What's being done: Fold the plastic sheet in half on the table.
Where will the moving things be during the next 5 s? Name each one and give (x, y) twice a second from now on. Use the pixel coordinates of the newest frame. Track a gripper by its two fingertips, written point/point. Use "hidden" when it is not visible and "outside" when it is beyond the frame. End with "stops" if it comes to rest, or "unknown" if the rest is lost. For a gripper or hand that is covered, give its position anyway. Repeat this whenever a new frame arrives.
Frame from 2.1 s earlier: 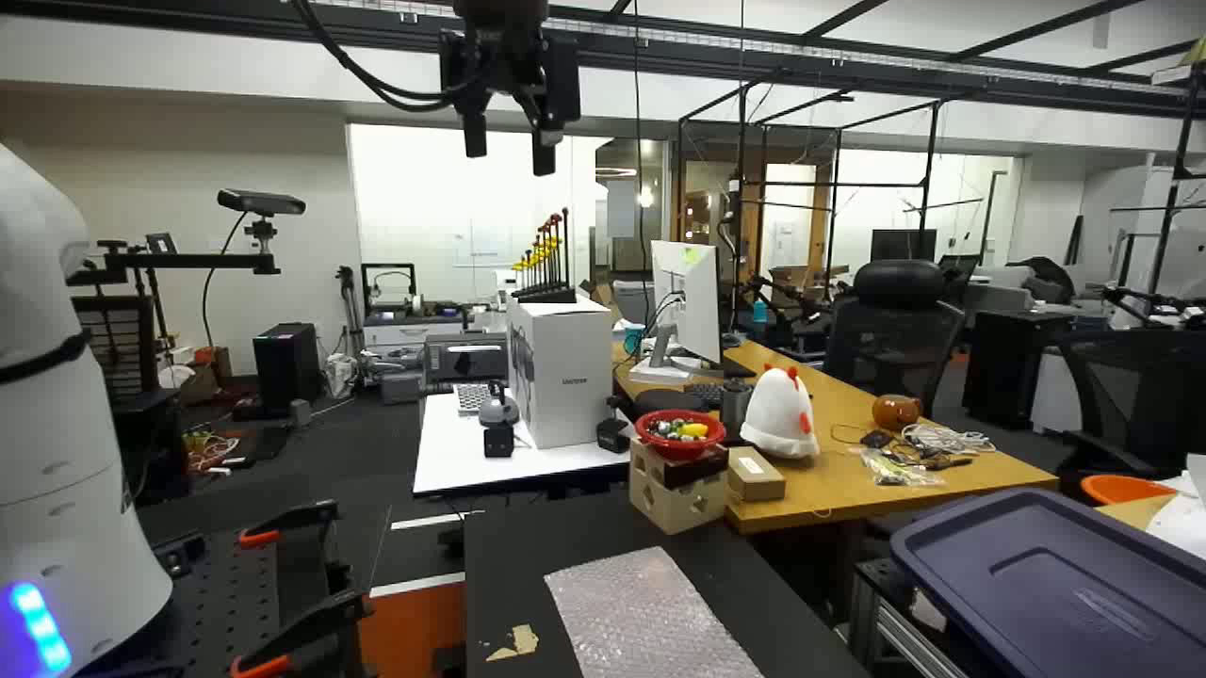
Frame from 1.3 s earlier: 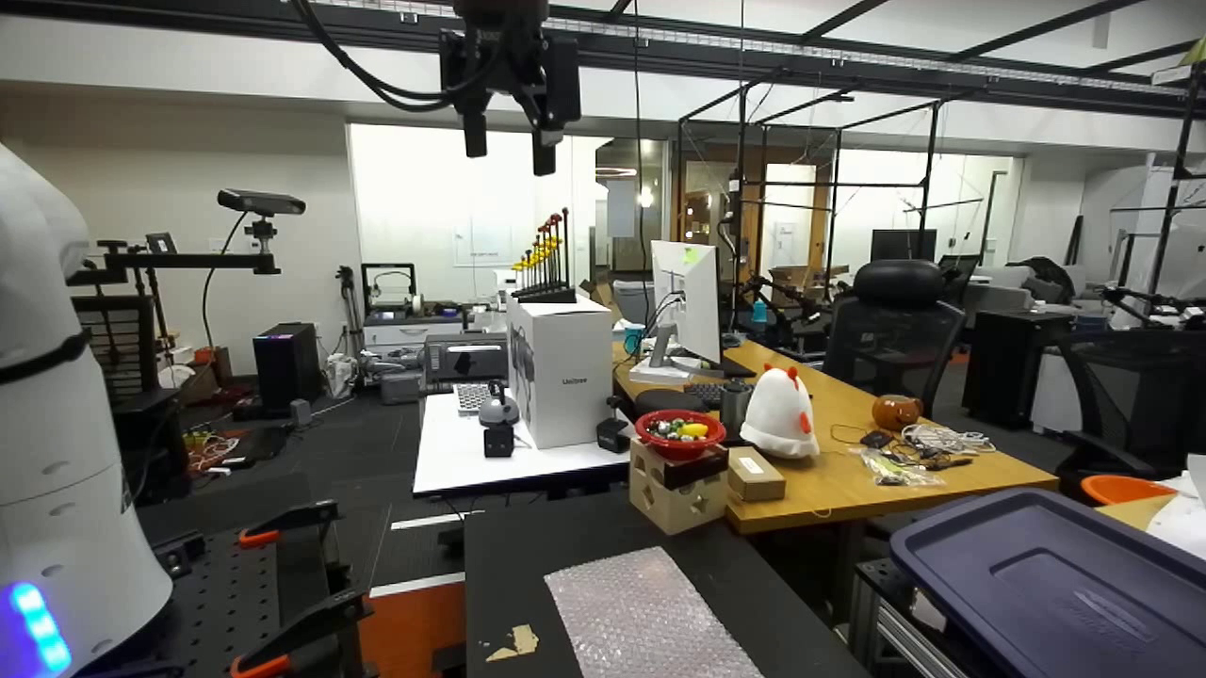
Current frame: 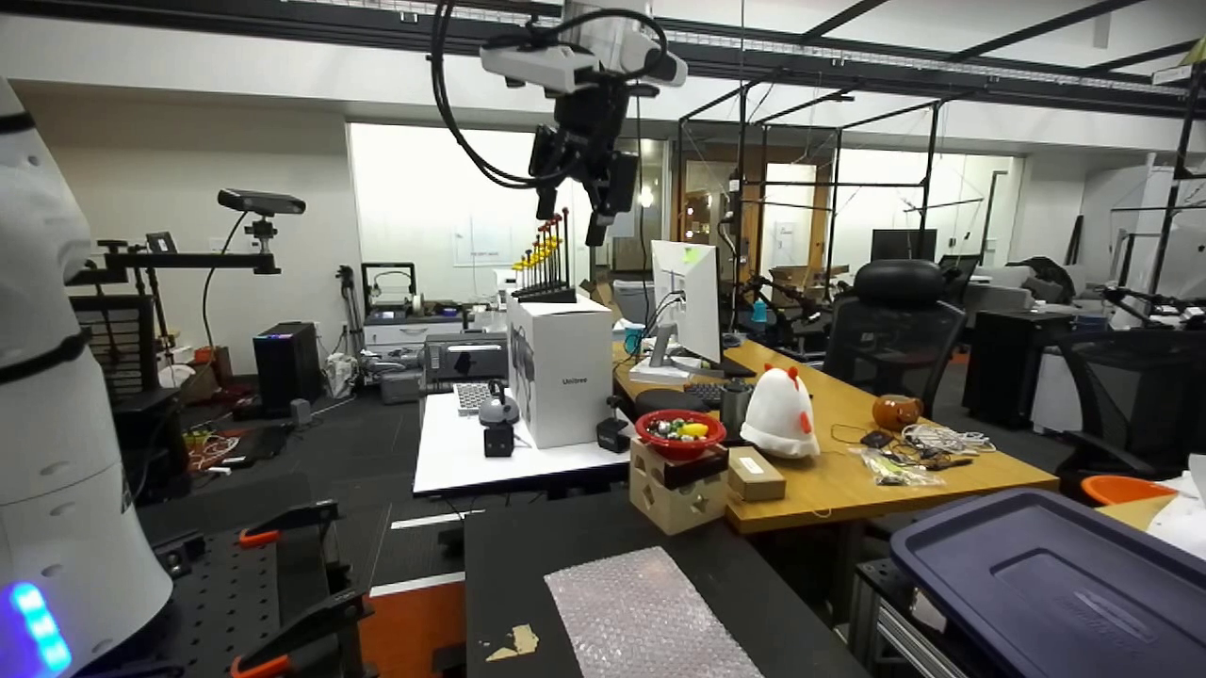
gripper: (595, 244)/(548, 220) (631, 306)/(592, 280) (675, 359)/(642, 332) (697, 405)/(666, 377) (669, 424)/(638, 393) (660, 461)/(626, 430) (658, 499)/(629, 468) (661, 510)/(637, 483) (665, 509)/(643, 481) (697, 546)/(682, 511) (726, 651)/(729, 598)

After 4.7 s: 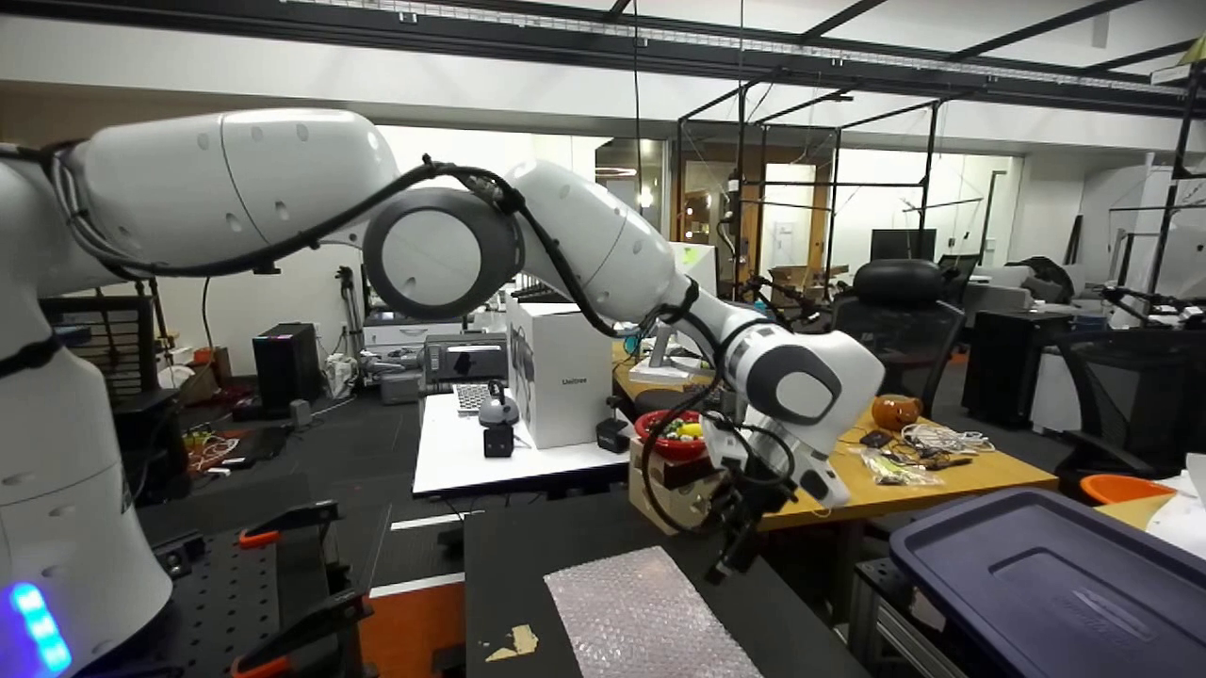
gripper: (711, 581)/(702, 539) outside/(739, 623) outside outside outside outside outside outside outside outside outside

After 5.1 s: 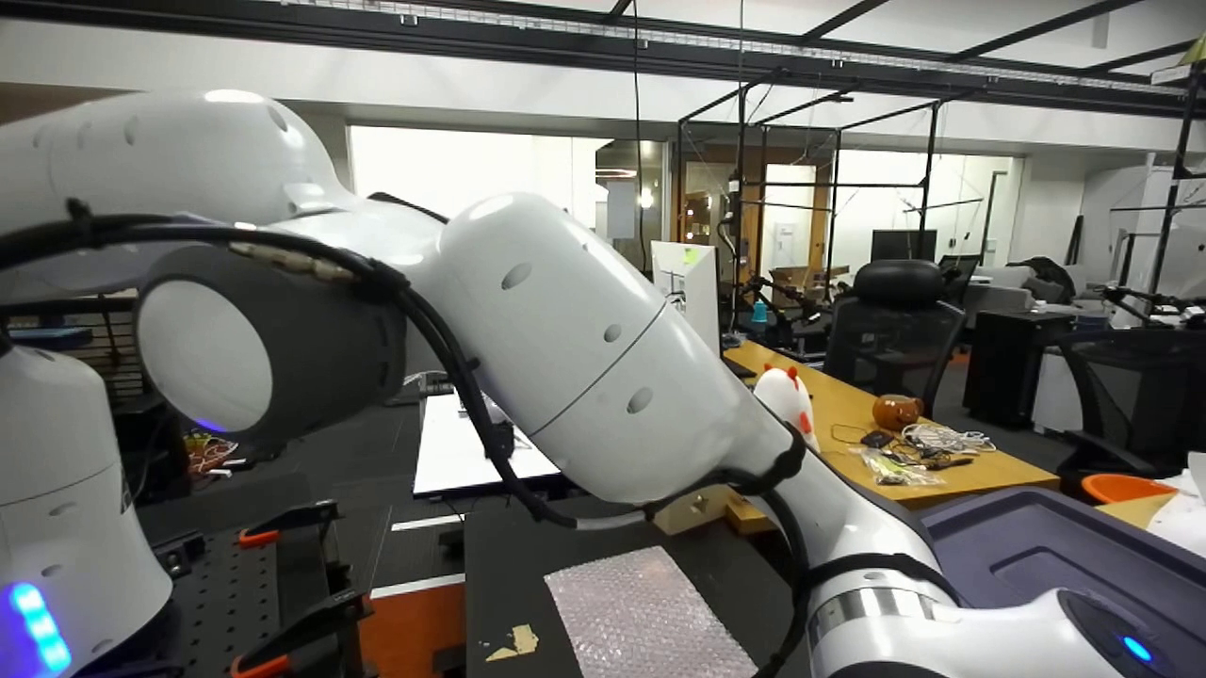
pink bubble wrap sheet: (658, 646) (658, 646) (654, 638) (650, 633) (652, 633) (664, 635) (728, 654) (755, 669) stops

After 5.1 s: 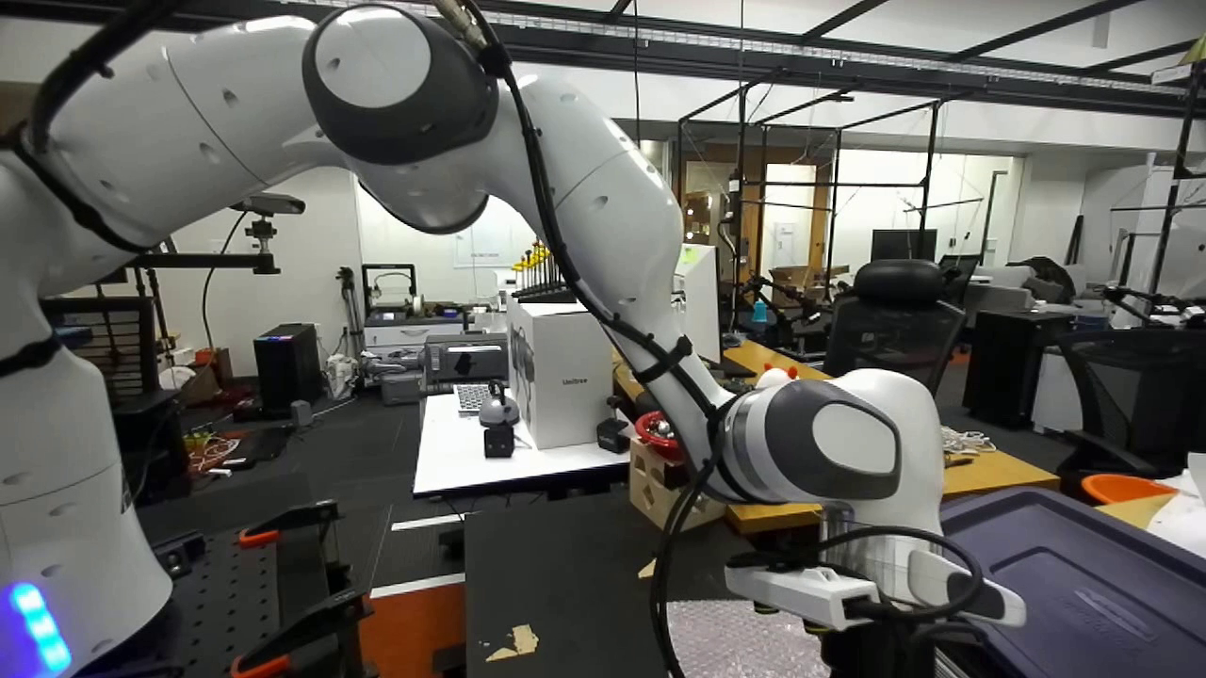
pink bubble wrap sheet: (752, 672) (754, 672) (754, 669) (758, 662) (759, 652) (757, 641) (748, 623) (744, 610) (743, 600) (741, 594) (737, 587)
gripper: outside outside outside outside (775, 663)/(772, 663) (769, 628)/(766, 629) (748, 600)/(746, 601) (743, 570)/(741, 571) (732, 556)/(730, 557) (716, 548)/(714, 549) (702, 538)/(700, 539)

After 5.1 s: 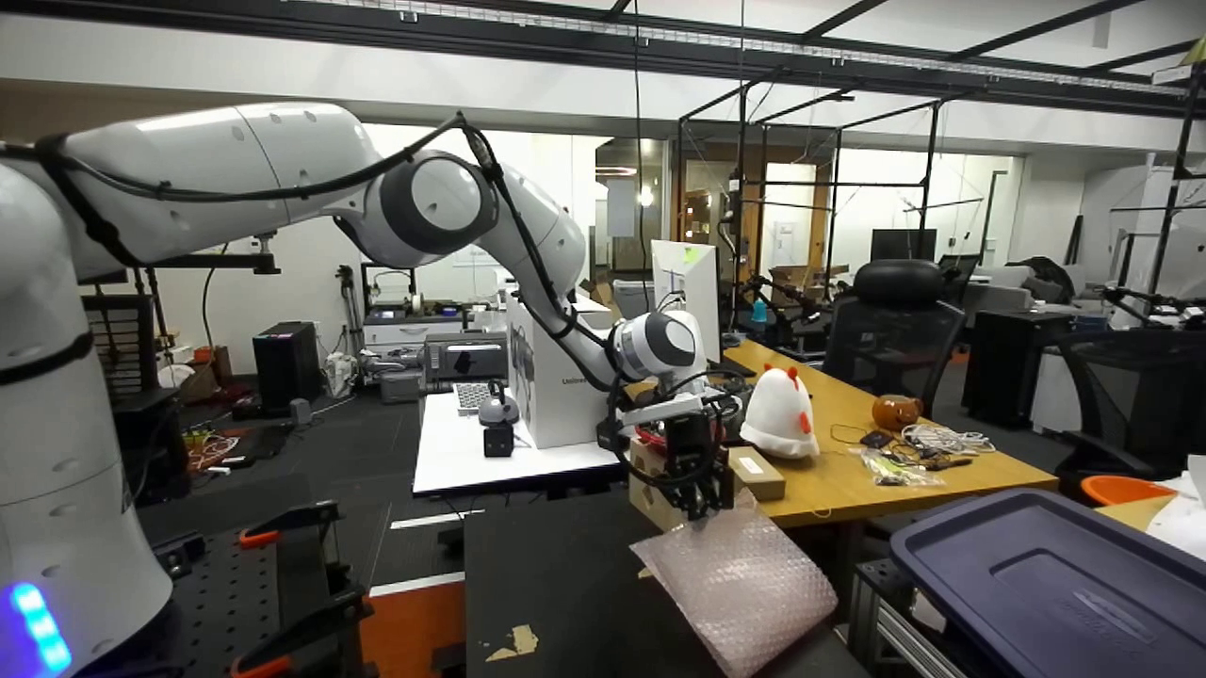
pink bubble wrap sheet: (737, 586) (728, 578) (719, 570) (722, 558) (723, 559) (724, 556) (724, 555) (725, 563) (724, 572) stops
gripper: (701, 536)/(698, 536) (684, 519)/(681, 519) (669, 511)/(666, 511) (681, 489)/(679, 488) (680, 494)/(678, 493) (678, 495)/(677, 493) (684, 486)/(683, 485) (685, 497)/(682, 494) (699, 505)/(684, 486) (739, 507)/(713, 477) (795, 570)/(750, 535)

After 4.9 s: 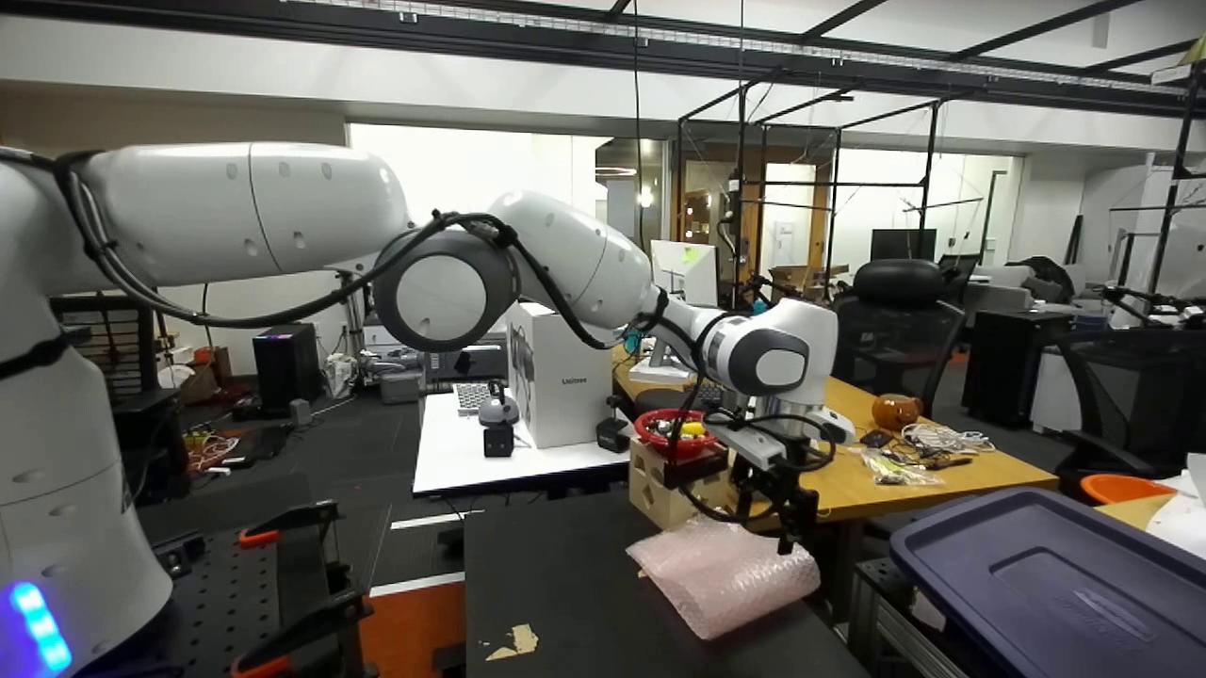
gripper: (783, 549)/(743, 516) (813, 587)/(754, 558) (817, 570)/(751, 558) (833, 556)/(771, 559) (799, 556)/(753, 566) (770, 574)/(729, 583) (768, 575)/(725, 581) (765, 549)/(720, 553) (763, 560)/(715, 564) (786, 563)/(736, 571) (773, 609)/(721, 617)

